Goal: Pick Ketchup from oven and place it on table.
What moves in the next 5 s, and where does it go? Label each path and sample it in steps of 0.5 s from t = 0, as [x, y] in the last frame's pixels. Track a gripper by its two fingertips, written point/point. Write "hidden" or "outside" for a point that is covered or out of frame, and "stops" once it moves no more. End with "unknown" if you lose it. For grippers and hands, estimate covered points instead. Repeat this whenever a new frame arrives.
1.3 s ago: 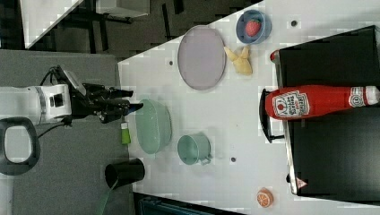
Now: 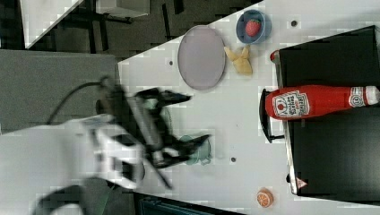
red ketchup bottle: [318, 101] [318, 101] [318, 101] [318, 101] [289, 100] [252, 99] [215, 97] [215, 103] [218, 108] [221, 114] [234, 119]
black robot gripper: [191, 97]/[211, 135] [264, 96]/[276, 139] [274, 93]/[282, 130] [283, 90]/[287, 121] [260, 89]/[267, 119] [229, 88]/[239, 118] [198, 87]/[212, 118] [200, 94]/[212, 120] [204, 103]/[216, 124] [209, 111]/[219, 127] [223, 115]/[232, 132]

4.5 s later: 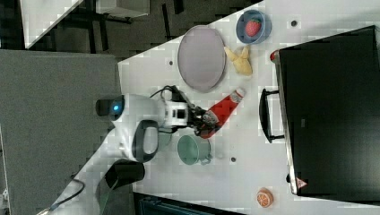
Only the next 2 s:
red ketchup bottle: [221, 114] [233, 119] [239, 121] stops
black robot gripper: [208, 111]/[218, 127] [222, 115]/[232, 131] [201, 111]/[211, 129] [153, 99]/[163, 121] [105, 87]/[115, 112]

